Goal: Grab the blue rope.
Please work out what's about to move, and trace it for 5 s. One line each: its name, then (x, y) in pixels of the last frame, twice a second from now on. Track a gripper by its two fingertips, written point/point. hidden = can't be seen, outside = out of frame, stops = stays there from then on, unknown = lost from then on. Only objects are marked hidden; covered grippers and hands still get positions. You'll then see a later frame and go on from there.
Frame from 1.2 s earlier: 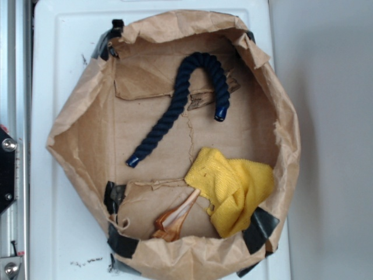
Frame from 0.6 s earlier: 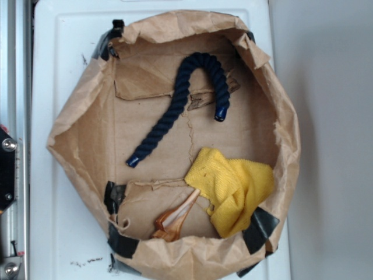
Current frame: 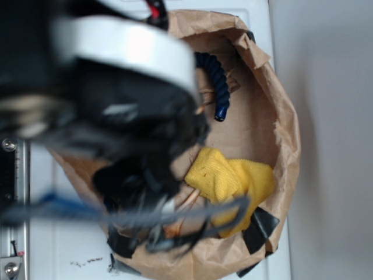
dark blue rope: (181, 102) (181, 102) (181, 102) (181, 102) (181, 102) (181, 102) (181, 102) (183, 105) (186, 108) (186, 112) (182, 114)
black robot gripper: (156, 213)/(146, 131) (177, 176)/(170, 106) (176, 164)/(168, 96) (191, 166)/(174, 100) (198, 163)/(176, 99) (195, 152)/(172, 90) (191, 141)/(168, 82) (196, 142)/(173, 89) (199, 142)/(183, 103) (193, 131)/(186, 113) (186, 134)/(178, 116)

